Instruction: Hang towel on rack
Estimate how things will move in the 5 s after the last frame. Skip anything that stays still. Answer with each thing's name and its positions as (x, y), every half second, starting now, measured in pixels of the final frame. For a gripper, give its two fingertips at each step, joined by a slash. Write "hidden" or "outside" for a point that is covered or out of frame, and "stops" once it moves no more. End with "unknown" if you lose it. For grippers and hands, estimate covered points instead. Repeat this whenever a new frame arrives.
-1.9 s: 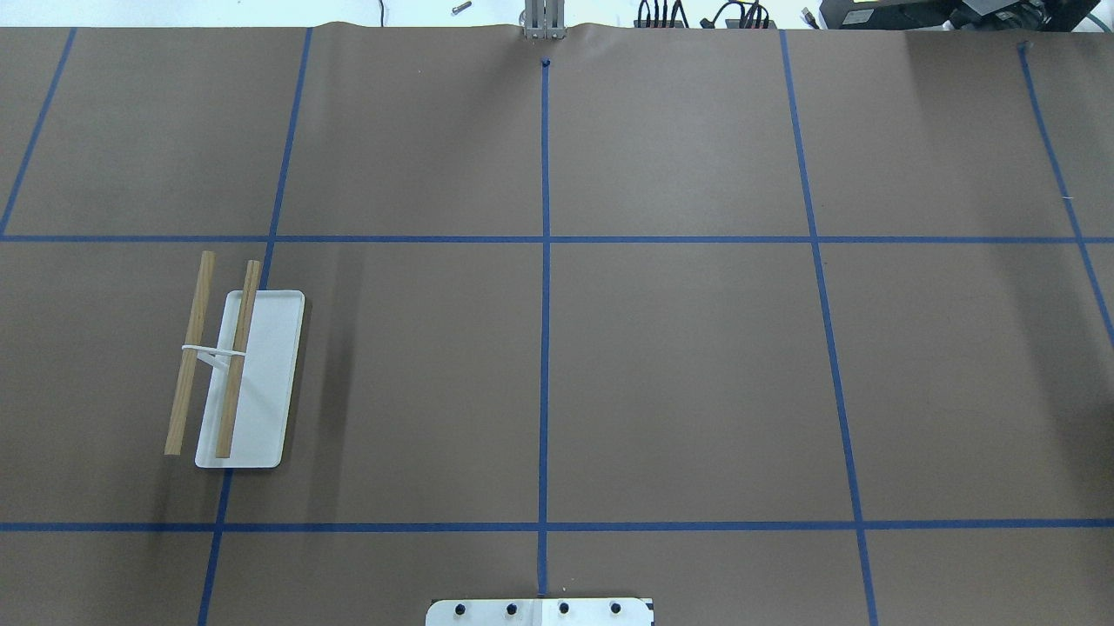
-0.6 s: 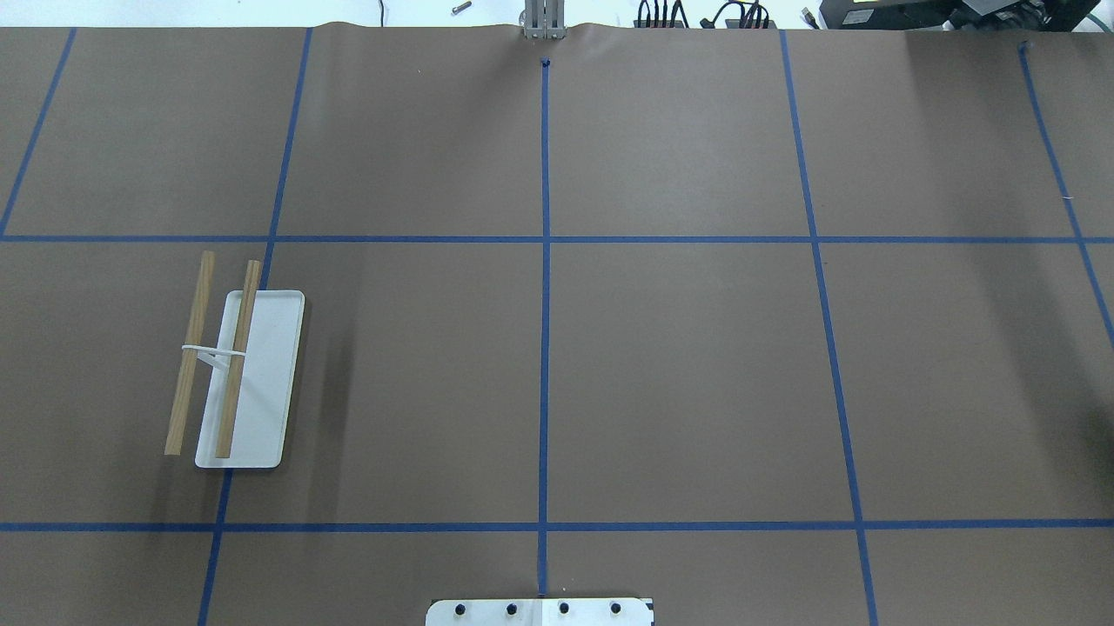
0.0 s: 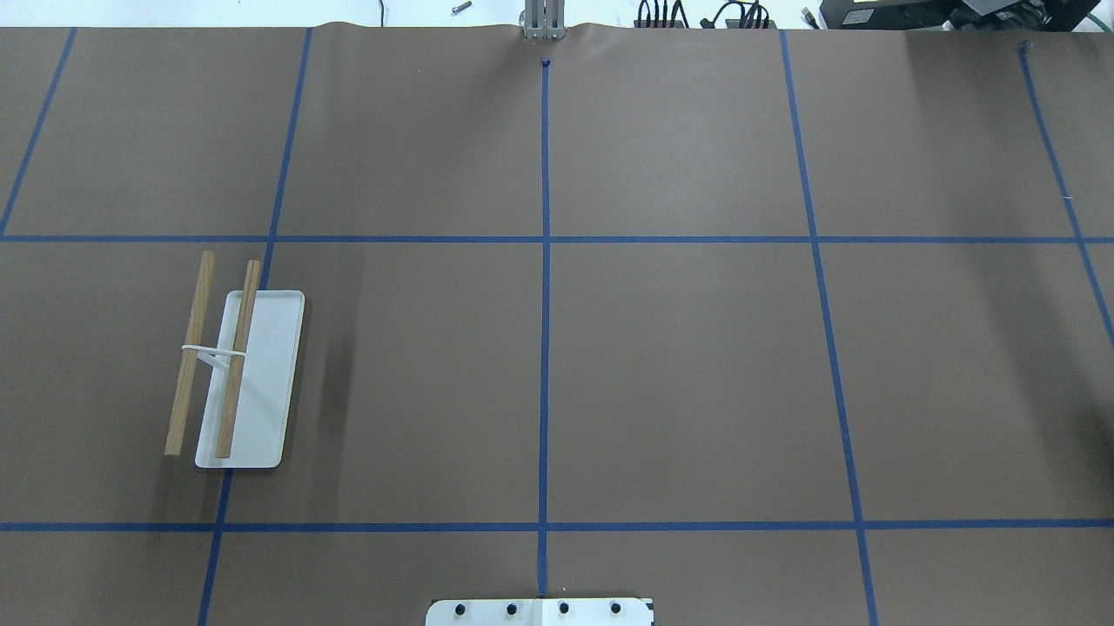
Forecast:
grey towel: hidden hidden hidden hidden hidden hidden hidden (912, 183) (852, 148) (741, 149) (661, 165)
robot's left gripper: outside outside outside outside outside outside outside outside outside (159, 17)/(222, 9) (333, 47)/(389, 9)
robot's right gripper: outside outside outside outside outside outside (1099, 274)/(1100, 274) (994, 130)/(995, 130) (891, 59)/(892, 59) (767, 64)/(768, 64) (666, 86)/(667, 86)

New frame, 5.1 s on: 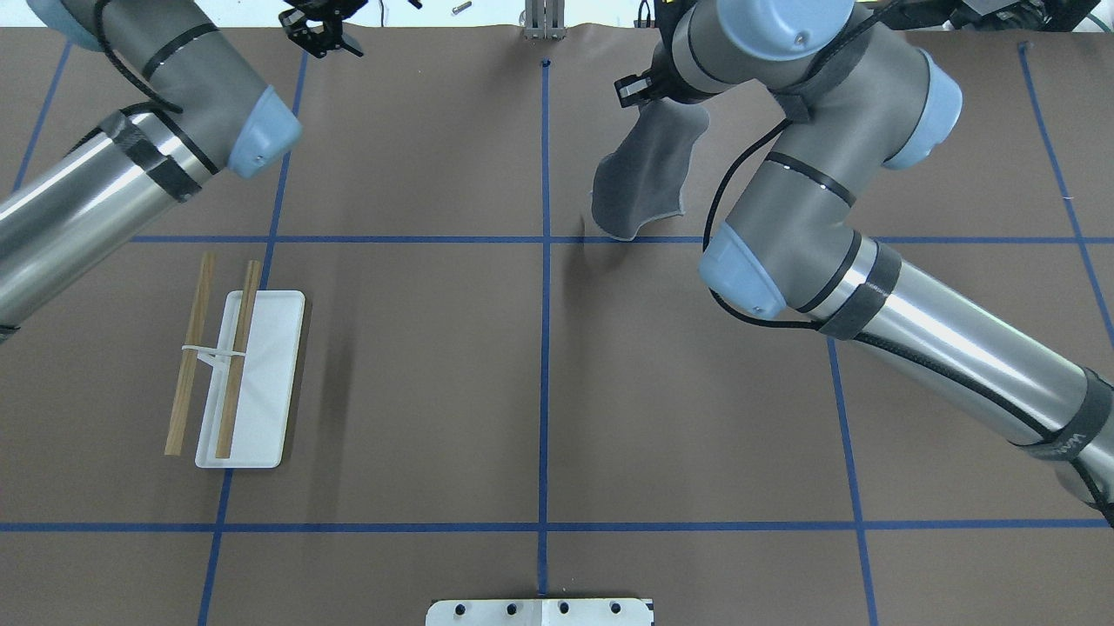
grey towel: (644, 169) (610, 185) (537, 216) (531, 216) (531, 204) (537, 179) (535, 167) (519, 179) (512, 184) (515, 182) (522, 181)
robot's left gripper: (364, 49)/(417, 4) (461, 59)/outside (489, 80)/(531, 21) (486, 95)/(526, 43) (444, 91)/(484, 37) (405, 94)/(443, 37) (402, 107)/(439, 47) (429, 107)/(460, 39) (464, 126)/(493, 60) (496, 122)/(511, 89) (504, 107)/(504, 105)
robot's right gripper: (650, 92)/(651, 92) (572, 114)/(573, 113) (528, 132)/(529, 132) (521, 131)/(522, 130) (519, 121)/(521, 120) (536, 81)/(538, 81) (520, 65)/(521, 65) (506, 83)/(507, 84) (494, 93)/(496, 94) stops

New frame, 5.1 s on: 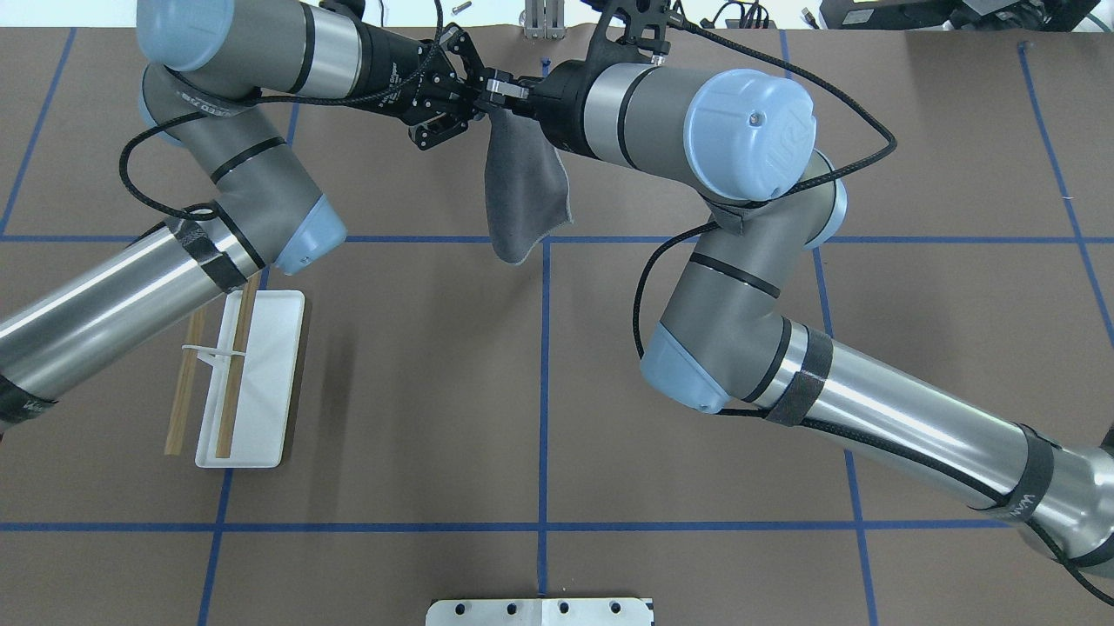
grey towel: (524, 181) (518, 171) (500, 167) (460, 185) (377, 225) (280, 275) (240, 305) stops
robot's left gripper: (504, 107)/(504, 105) (502, 106)/(503, 104) (490, 102)/(491, 100) (442, 134)/(443, 133) (331, 183)/(332, 182) (227, 239)/(228, 238) (174, 283)/(175, 282) (148, 288)/(151, 283) (90, 290)/(116, 258) (24, 266)/(61, 243) outside
robot's right gripper: (492, 91)/(494, 92) (488, 96)/(543, 112) (577, 112)/(640, 128) (735, 91)/(797, 91) (872, 92)/(930, 80) (1012, 119)/(1070, 108) (1104, 156)/outside outside outside outside outside

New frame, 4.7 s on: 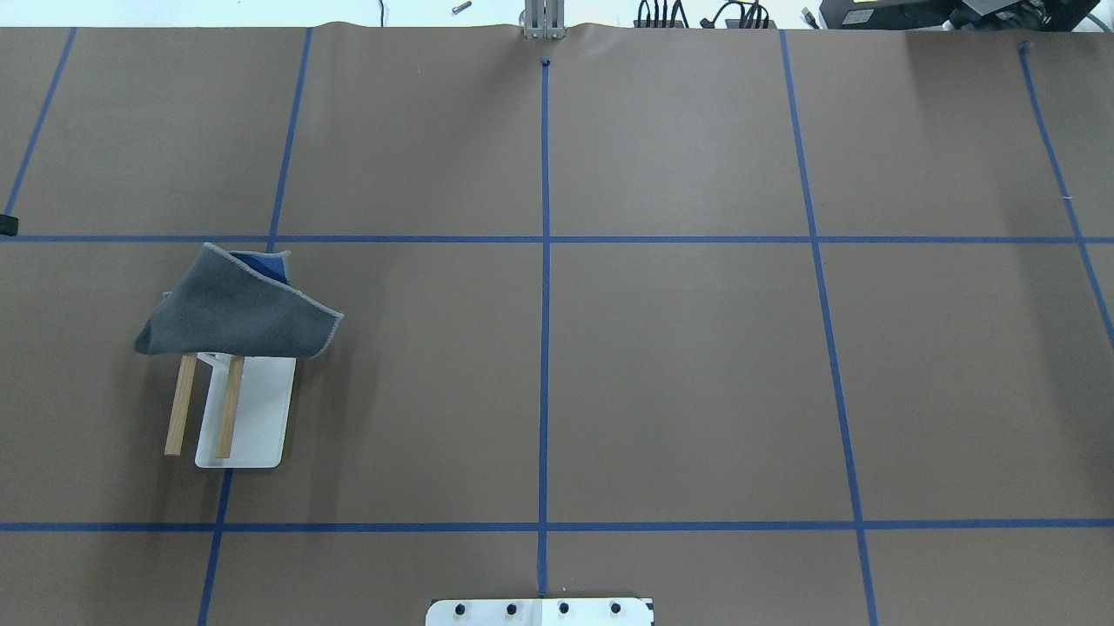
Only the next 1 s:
robot's left gripper: outside/(25, 233) outside outside

